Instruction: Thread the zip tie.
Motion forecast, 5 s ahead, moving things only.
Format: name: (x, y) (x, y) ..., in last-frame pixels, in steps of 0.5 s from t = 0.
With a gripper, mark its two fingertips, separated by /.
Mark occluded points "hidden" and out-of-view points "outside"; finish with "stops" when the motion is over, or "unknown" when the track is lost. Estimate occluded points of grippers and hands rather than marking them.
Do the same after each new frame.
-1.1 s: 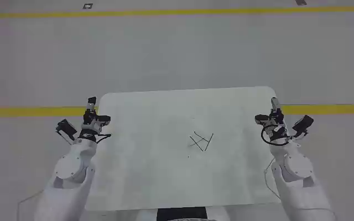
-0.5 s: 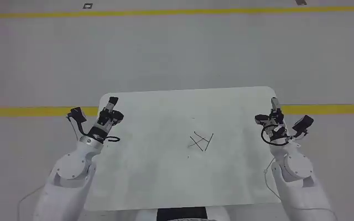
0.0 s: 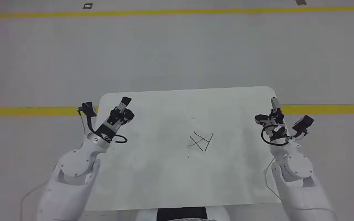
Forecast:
robot's left gripper: (130, 111)/(128, 98) (143, 117)/(145, 105) (171, 138)/(182, 121) (172, 137)/(183, 120) (189, 133)/(204, 117) (189, 133)/(204, 117) (192, 141)/(212, 129) (193, 145)/(213, 132) (191, 143)/(215, 137) (191, 144)/(216, 138) (192, 141)/(218, 135)

